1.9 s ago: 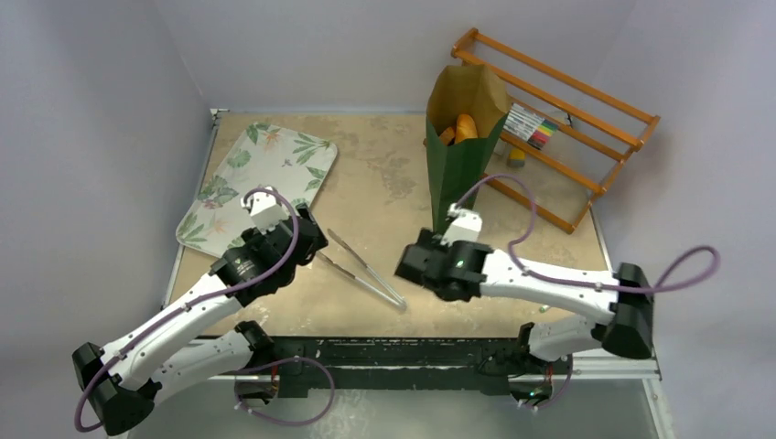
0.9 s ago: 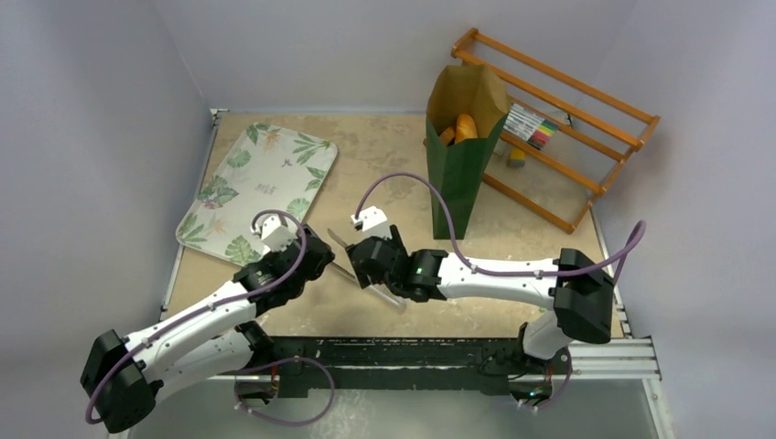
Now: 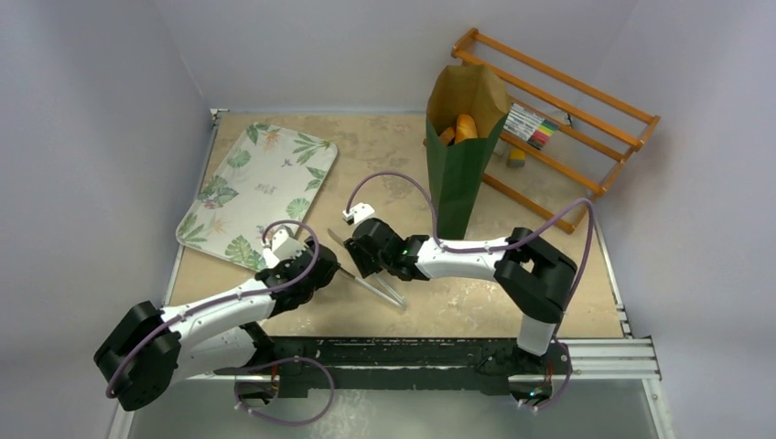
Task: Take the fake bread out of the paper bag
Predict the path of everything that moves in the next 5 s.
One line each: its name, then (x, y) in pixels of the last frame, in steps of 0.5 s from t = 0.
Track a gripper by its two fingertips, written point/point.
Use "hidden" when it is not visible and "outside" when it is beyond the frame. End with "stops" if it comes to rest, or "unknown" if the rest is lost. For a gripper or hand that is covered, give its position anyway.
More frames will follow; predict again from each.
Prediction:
metal tongs: (361, 269) (361, 267) (357, 262) (354, 253) (359, 249) (378, 255) (376, 262) stops
robot's left gripper: (316, 274)/(332, 259) (327, 267)/(334, 260) (329, 262)/(329, 262) (306, 255)/(306, 255) (304, 259)/(304, 258) (291, 240)/(310, 216) (255, 239)/(272, 212) (263, 254)/(280, 232) (279, 249)/(292, 230) (288, 238)/(301, 220) (285, 221)/(302, 201)
robot's right gripper: (359, 264)/(375, 253) (364, 262)/(369, 258) (367, 259)/(367, 259) (367, 237)/(367, 237) (371, 233)/(371, 233) (396, 243)/(396, 243) (384, 257)/(395, 253) (379, 262)/(405, 253) (373, 269)/(404, 255) (371, 276)/(401, 260) (371, 278)/(401, 261)

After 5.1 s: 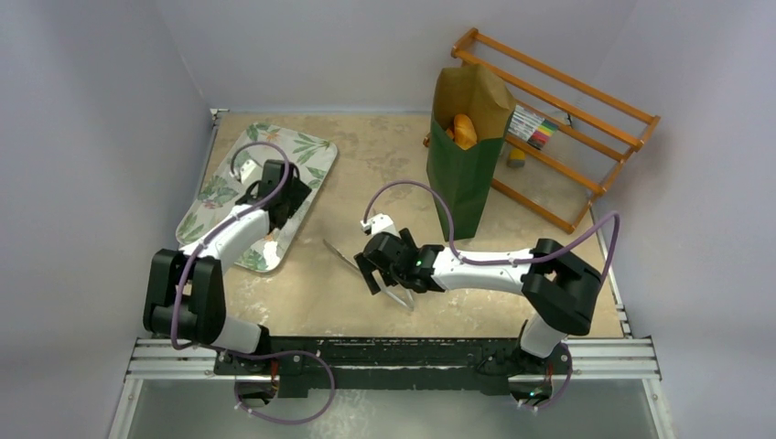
green paper bag: (469, 148) (469, 148) (469, 148) (469, 148) (469, 148) (469, 148) (458, 148) (433, 139) (380, 101) (333, 75) (372, 100)
fake bread slice: (452, 137) (452, 137) (452, 137) (452, 137) (452, 137) (452, 137) (448, 136) hidden (392, 97) hidden (366, 120)
fake bread loaf: (464, 131) (464, 131) (464, 131) (464, 131) (464, 131) (464, 131) (463, 131) (447, 123) (396, 97) (358, 94) (381, 119)
robot's left gripper: (286, 214)/(302, 194) (298, 158)/(316, 136) (304, 144)/(324, 125) (375, 66)/(399, 55) (422, 87)/(449, 84) (428, 96)/(455, 99) (428, 106)/(428, 106) (396, 95)/(396, 95) (342, 32)/(342, 32) (359, 16)/(359, 16) (393, 56)/(393, 56)
robot's right gripper: (372, 280)/(401, 263) (372, 285)/(401, 267) (374, 284)/(403, 267) (378, 288)/(409, 272) (384, 290)/(415, 274) (386, 291)/(417, 275) (386, 291)/(417, 274) (383, 290)/(414, 274) (384, 292)/(415, 275) (384, 294)/(415, 278) (389, 298)/(420, 283)

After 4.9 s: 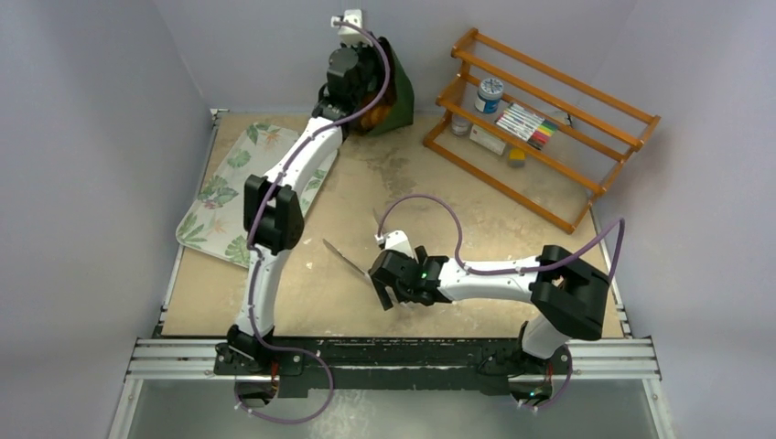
green paper bag: (372, 91) (372, 124) (371, 141) (371, 145) (371, 147) (370, 148) (370, 151) stops
metal tongs: (376, 262) (376, 262) (370, 261) (371, 270) (380, 279) (389, 278) (396, 272) (401, 263) (400, 250) (398, 229) (393, 212)
fake bread loaf: (380, 113) (385, 134) (384, 144) (380, 147) hidden hidden hidden hidden hidden hidden hidden
robot's left gripper: (385, 40)/(385, 40) (399, 79)/(399, 79) (393, 99)/(393, 99) (393, 107)/(393, 107) (391, 126)/(391, 126) (392, 137)/(392, 137) (392, 148)/(392, 148) (392, 161)/(392, 161) (393, 162)/(393, 162) (396, 164)/(396, 164) (399, 166)/(399, 166)
robot's right gripper: (387, 296)/(418, 282) (383, 296)/(413, 281) (366, 286)/(390, 275) (372, 286)/(387, 280) (380, 302)/(395, 297) (387, 296)/(402, 291) (390, 284)/(405, 281) (397, 278)/(412, 275) (395, 265)/(410, 262) (394, 240)/(408, 238) (387, 231)/(400, 228)

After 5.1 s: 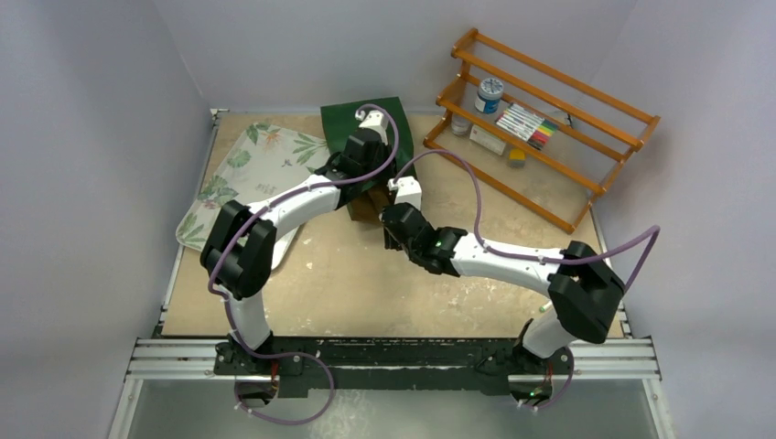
metal tongs: (393, 210) (388, 199) (386, 196) (384, 194) (382, 192) (387, 202) (392, 212) (398, 229) (404, 259) (398, 285) (372, 291)
fake bread slice: hidden hidden hidden hidden hidden hidden hidden hidden (383, 221) (371, 238) (337, 240)
robot's left gripper: (399, 166)/(399, 166) (399, 167)/(399, 167) (400, 167)/(400, 167) (395, 164)/(395, 164) (396, 164)/(396, 164) (394, 163)/(394, 163) (398, 165)/(398, 165) (412, 165)/(412, 165) stops
robot's right gripper: (387, 229)/(401, 227) (383, 220)/(396, 217) (382, 211)/(396, 208) (377, 206)/(390, 203) (376, 206)/(391, 203) (379, 202)/(382, 202) (383, 207)/(388, 206) (395, 241)/(401, 240) (404, 269)/(410, 268) (403, 303)/(409, 302) (380, 315)/(385, 313)

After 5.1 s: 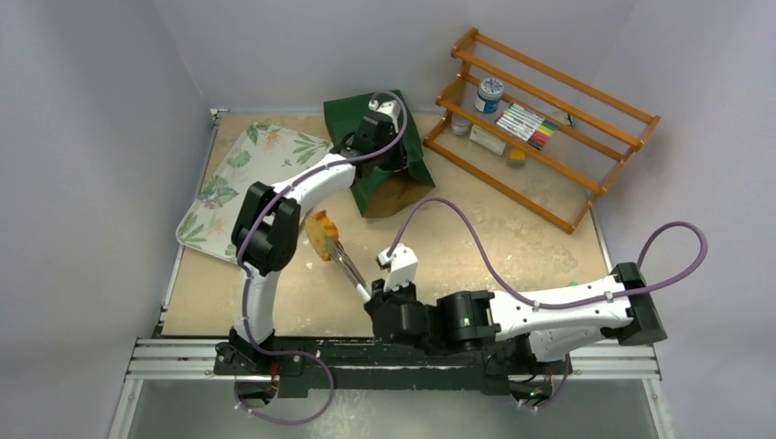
metal tongs: (361, 286) (329, 266) (307, 262) (297, 267) (291, 270) (294, 270) (296, 271) (296, 274) (306, 276) (320, 281) (337, 287)
fake bread slice: (321, 234) (283, 226) hidden hidden (244, 228) stops
robot's left gripper: (409, 160)/(409, 160) (399, 144)/(399, 144) (398, 146)/(398, 146) (397, 145)/(397, 145) (397, 144)/(397, 144) (394, 147)/(394, 147) stops
robot's right gripper: (368, 303)/(373, 301) (333, 279)/(338, 276) (314, 274)/(318, 272) (293, 267)/(303, 262) (290, 263)/(303, 256) (290, 282)/(308, 270) (298, 289)/(316, 277) (293, 286)/(303, 279) (307, 288)/(316, 282) (317, 291)/(327, 285) (335, 300)/(343, 295)

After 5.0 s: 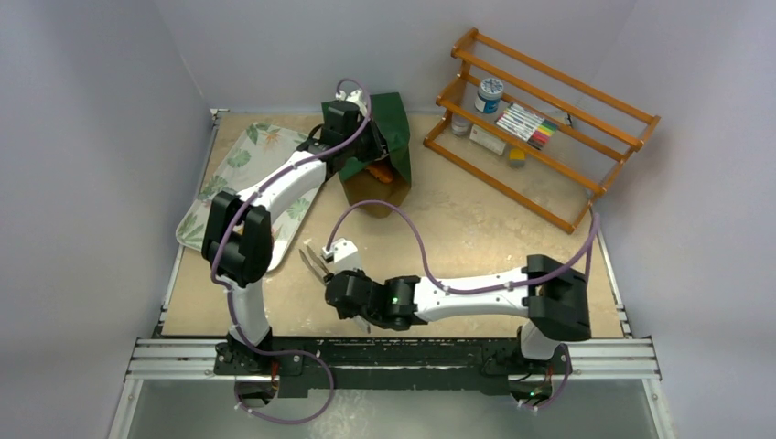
metal tongs: (335, 286) (378, 292) (402, 279) (398, 243) (394, 220) (389, 208) (388, 201) (391, 200) (394, 199) (396, 203) (397, 225)
fake bread loaf: (377, 172) (377, 173) (376, 173) (376, 173) (376, 173) hidden hidden hidden hidden (379, 174) (379, 188)
robot's right gripper: (333, 299)/(342, 294) (371, 301)/(381, 298) (395, 288)/(406, 287) (391, 246)/(401, 245) (391, 233)/(401, 231) (388, 221)/(401, 218) (387, 214)/(402, 210) (385, 207)/(398, 204) (389, 206)/(395, 204) (394, 216)/(401, 214) (391, 232)/(398, 231)

